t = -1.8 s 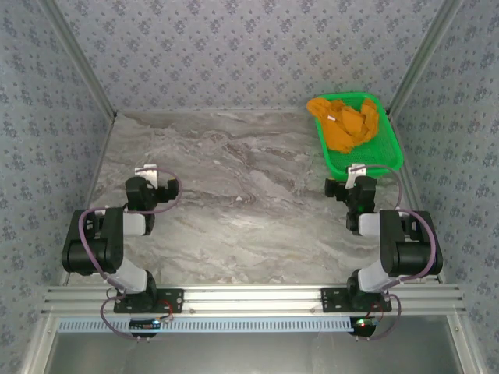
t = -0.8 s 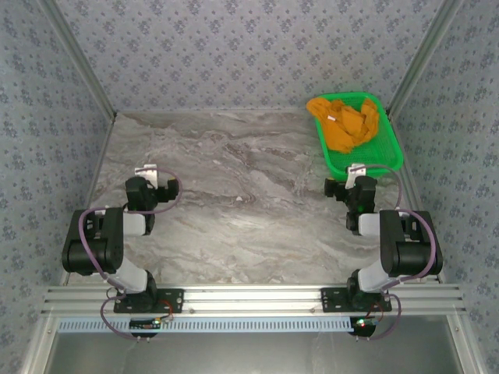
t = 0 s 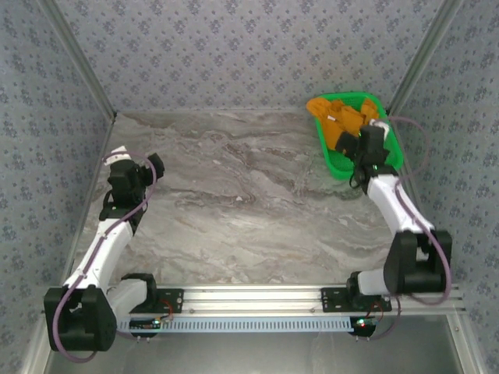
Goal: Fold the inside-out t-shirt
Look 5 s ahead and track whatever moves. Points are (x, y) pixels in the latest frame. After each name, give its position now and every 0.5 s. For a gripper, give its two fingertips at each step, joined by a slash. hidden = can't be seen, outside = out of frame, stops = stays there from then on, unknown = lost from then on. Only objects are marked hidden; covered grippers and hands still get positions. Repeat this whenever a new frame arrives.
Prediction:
orange t-shirt: (345, 122) (345, 122) (345, 122) (343, 120) (345, 109) (315, 112) (265, 124) (241, 160) (235, 212) (233, 213) (231, 215)
robot's left gripper: (126, 171)/(152, 157) (139, 184)/(163, 171) (148, 189)/(173, 179) (150, 191)/(175, 180) (156, 188)/(180, 178) (161, 184)/(184, 175) (160, 183)/(183, 173) (156, 181)/(179, 171) (172, 195)/(195, 187) (208, 240)/(228, 240) (213, 258)/(231, 260)
robot's right gripper: (347, 139)/(374, 151) (347, 133)/(370, 145) (341, 132)/(358, 141) (349, 133)/(350, 133) (361, 98)/(362, 98) (318, 77)/(319, 77) (263, 100)/(264, 100) (255, 114)/(255, 113) (275, 186)/(291, 184) (265, 239)/(279, 236) (269, 238)/(269, 237)

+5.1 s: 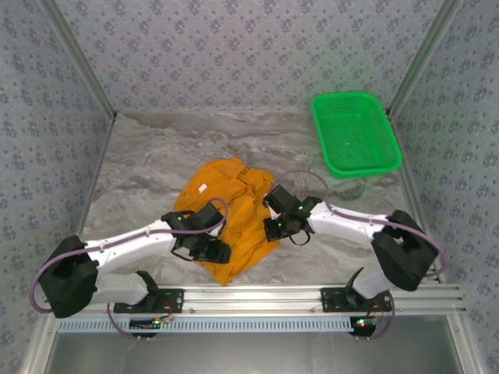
orange t-shirt: (231, 215) (228, 211) (228, 202) (236, 175) (248, 166) (250, 161) (240, 118) (283, 167) (235, 213) (222, 209) (222, 209)
robot's left gripper: (213, 258)/(226, 260) (222, 237)/(247, 244) (234, 233)/(234, 233) (212, 148)/(212, 149) (199, 158)/(200, 159) (209, 110)/(209, 111) (208, 101)/(208, 101) (230, 138)/(231, 139) (165, 150)/(180, 149) (172, 183)/(191, 177) (167, 238)/(179, 230)
robot's right gripper: (269, 233)/(269, 233) (262, 180)/(262, 180) (276, 175)/(276, 175) (290, 114)/(291, 114) (309, 128)/(310, 128) (307, 68)/(307, 68) (312, 70)/(313, 69) (345, 87)/(346, 86) (235, 64)/(246, 64) (265, 124)/(279, 126) (277, 223)/(293, 223)

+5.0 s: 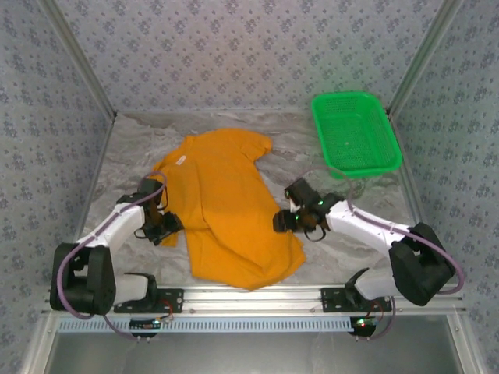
orange t-shirt: (222, 209) (225, 206) (237, 173) (237, 173) (235, 173) (229, 169) (231, 157) (234, 132) (230, 142) (228, 152) (217, 98)
robot's left gripper: (167, 238)/(179, 231) (174, 232)/(174, 232) (184, 210)/(184, 210) (185, 221)/(185, 221) (183, 197)/(183, 197) (176, 190)/(176, 190) (162, 137)/(162, 137) (162, 86)/(162, 86) (133, 103)/(133, 103) (164, 76)/(164, 76) (163, 61)/(163, 61)
robot's right gripper: (277, 225)/(293, 225) (290, 230)/(290, 230) (297, 144)/(309, 145) (272, 233)/(286, 229) (276, 226)/(276, 225) (305, 178)/(306, 178) (324, 134)/(325, 134) (317, 89)/(318, 89) (343, 113)/(344, 113) (312, 89)/(313, 89) (314, 74)/(315, 73)

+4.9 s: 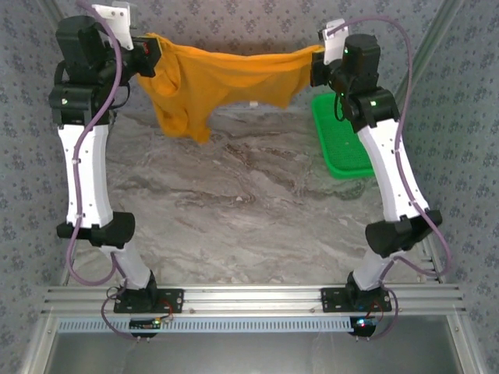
orange t-shirt: (216, 83) (222, 157) (220, 169) (216, 178) (214, 180) (213, 182) (208, 187) (203, 193) stops
robot's left gripper: (157, 42)/(157, 42) (185, 201)/(196, 200) (176, 213)/(194, 207) (167, 218)/(185, 208) (156, 195)/(172, 183) (157, 196)/(170, 187) (154, 173)/(168, 168) (175, 160)/(191, 159) (235, 218)/(249, 227) (244, 234)/(254, 250) (247, 233)/(259, 252)
robot's right gripper: (317, 53)/(318, 53) (292, 200)/(300, 196) (283, 196)/(297, 195) (289, 222)/(289, 222) (260, 203)/(271, 200) (271, 162)/(275, 162) (267, 218)/(273, 216) (285, 218)/(299, 221) (278, 230)/(288, 238) (271, 233)/(271, 233) (271, 220)/(271, 220)

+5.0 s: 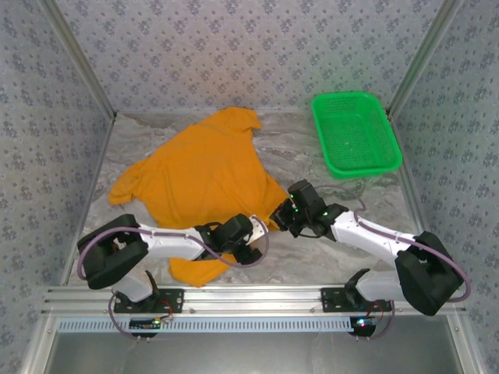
orange t-shirt: (203, 193) (203, 192) (201, 190) (201, 189) (204, 189) (217, 189) (229, 192) (232, 193) (240, 191) (247, 198) (249, 199)
robot's left gripper: (247, 233)/(259, 252) (250, 228)/(250, 228) (232, 200)/(232, 200) (229, 192)/(229, 192) (225, 176)/(225, 176) (179, 168)/(179, 168) (196, 192)/(204, 190) (230, 196)/(241, 198) (228, 179)/(228, 179) (197, 197)/(203, 192) (219, 178)/(231, 181)
robot's right gripper: (271, 220)/(271, 220) (273, 210)/(273, 210) (251, 228)/(261, 221) (219, 236)/(232, 218) (216, 216)/(220, 212) (266, 185)/(266, 184) (279, 218)/(289, 210) (252, 213)/(260, 199) (262, 189)/(262, 189) (286, 211)/(295, 204) (254, 201)/(260, 188)

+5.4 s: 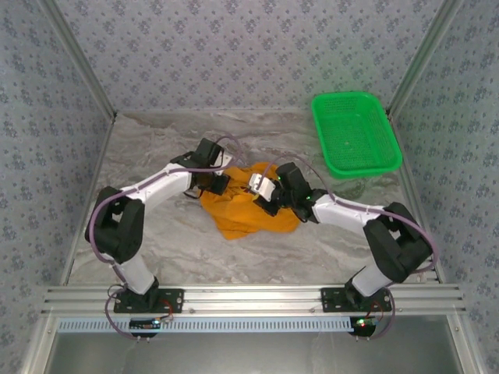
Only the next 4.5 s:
orange t-shirt: (249, 199) (212, 194) (209, 202) (214, 200) (234, 194) (239, 207) (238, 203) (235, 202) (232, 203) (234, 199)
robot's left gripper: (222, 185)/(222, 186) (183, 160)/(184, 160) (183, 187)/(193, 185) (185, 202)/(188, 201) (175, 184)/(178, 182) (196, 183)/(208, 180) (206, 203)/(206, 203) (194, 187)/(197, 185) (206, 188)/(217, 186) (214, 193)/(216, 192)
robot's right gripper: (253, 198)/(253, 197) (266, 215)/(269, 205) (220, 195)/(222, 181) (209, 198)/(209, 197) (258, 201)/(259, 200) (237, 188)/(239, 177) (235, 197)/(235, 197) (269, 183)/(269, 182) (250, 195)/(254, 184) (243, 186)/(243, 185)

